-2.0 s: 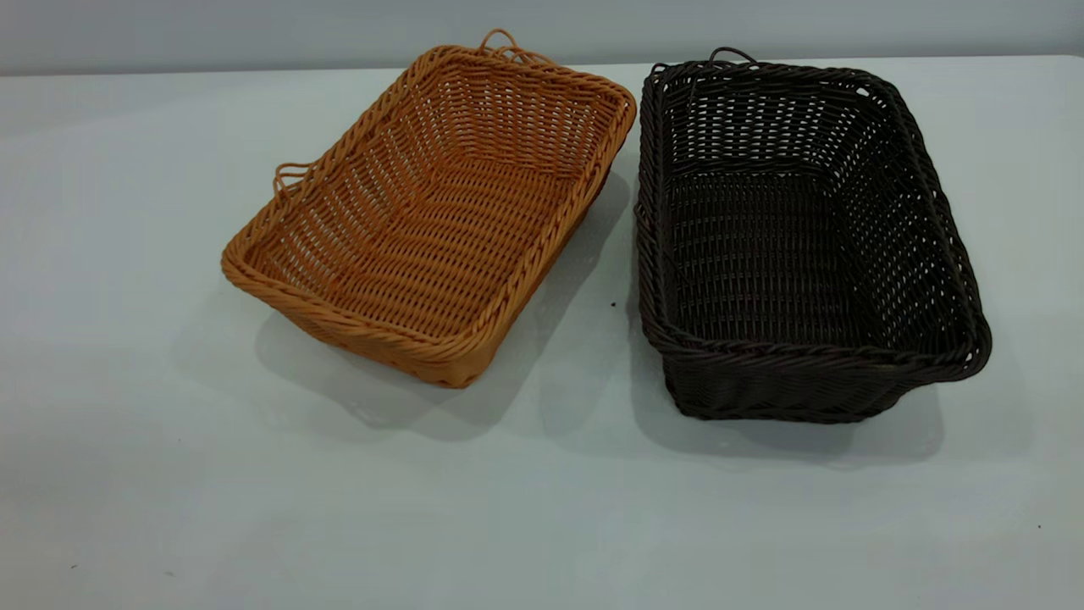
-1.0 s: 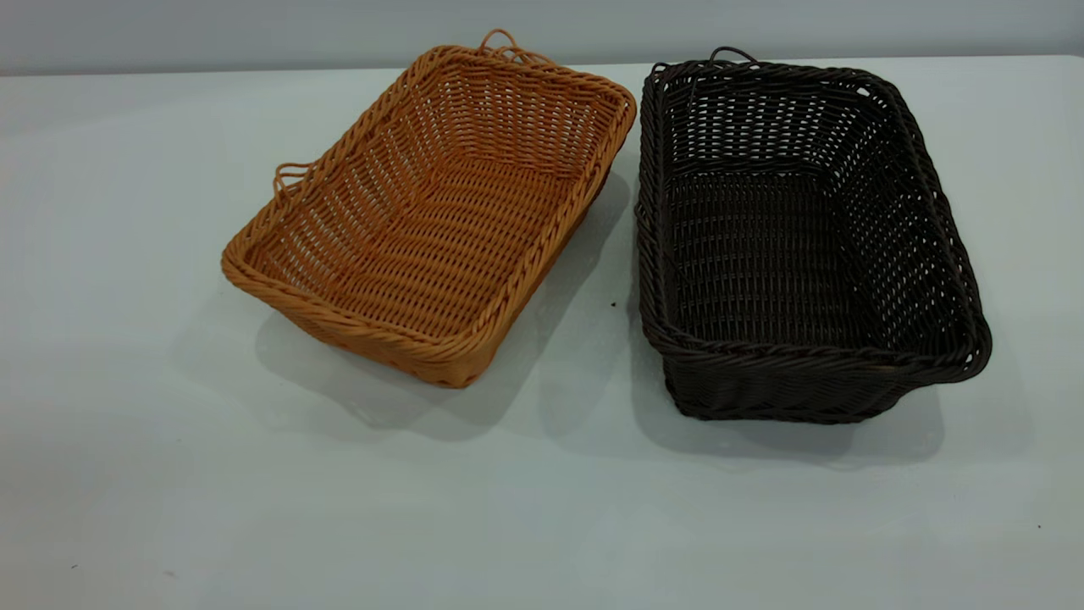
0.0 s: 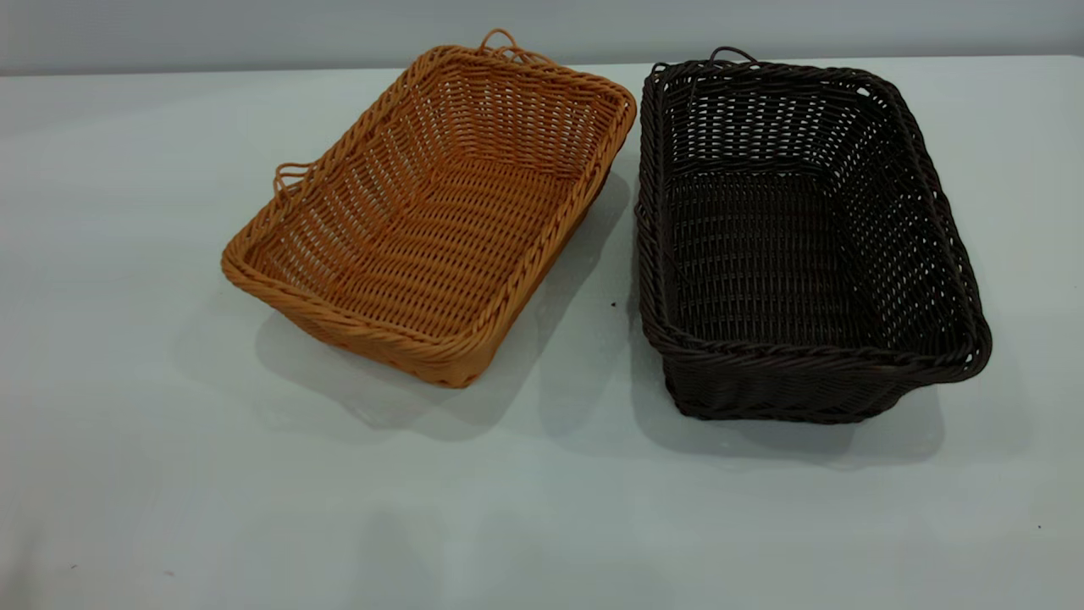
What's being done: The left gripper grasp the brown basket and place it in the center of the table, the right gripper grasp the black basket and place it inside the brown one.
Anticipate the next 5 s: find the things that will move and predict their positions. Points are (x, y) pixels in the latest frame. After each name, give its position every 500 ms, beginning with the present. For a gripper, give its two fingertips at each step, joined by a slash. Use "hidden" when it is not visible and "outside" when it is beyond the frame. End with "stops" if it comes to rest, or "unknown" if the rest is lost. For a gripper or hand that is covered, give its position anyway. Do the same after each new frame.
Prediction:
brown wicker basket: (434, 215) (434, 215) (434, 215) (424, 199) (392, 140) (359, 82) (333, 40) (332, 82) (434, 244) (501, 284) (535, 291)
black wicker basket: (801, 239) (801, 239) (801, 239) (800, 239) (798, 238) (795, 238) (773, 225) (803, 154) (961, 37) (971, 25) (846, 55)
robot's left gripper: outside outside (240, 89)/(301, 100) (328, 170)/(378, 186) (355, 184)/(363, 186) outside outside outside (412, 145)/(414, 152) (572, 198)/(572, 232) outside/(526, 33)
robot's right gripper: outside outside outside outside (951, 154)/(1046, 226) (775, 289)/(840, 371) (739, 358)/(790, 425) (869, 305)/(878, 314) outside outside outside

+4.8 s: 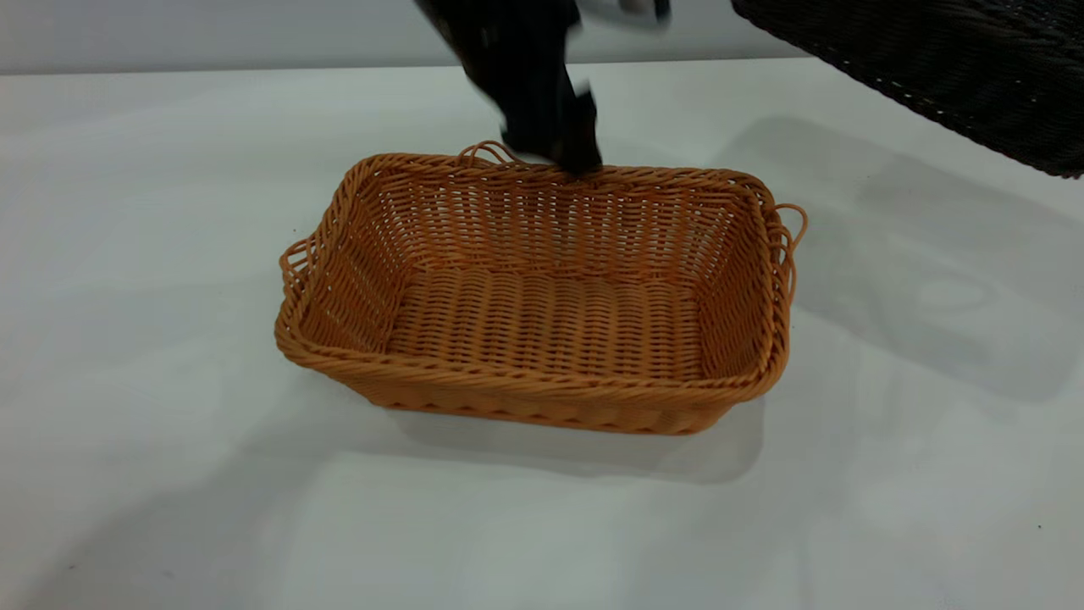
black wicker basket: (957, 30) (678, 92) (517, 176) (525, 214) (532, 242) stops
robot's left gripper: (565, 118)/(585, 172) outside outside outside outside outside stops
robot's right gripper: outside (905, 91)/(914, 98) (729, 197)/(740, 202) (726, 240)/(740, 247) (711, 162)/(788, 191) outside outside stops

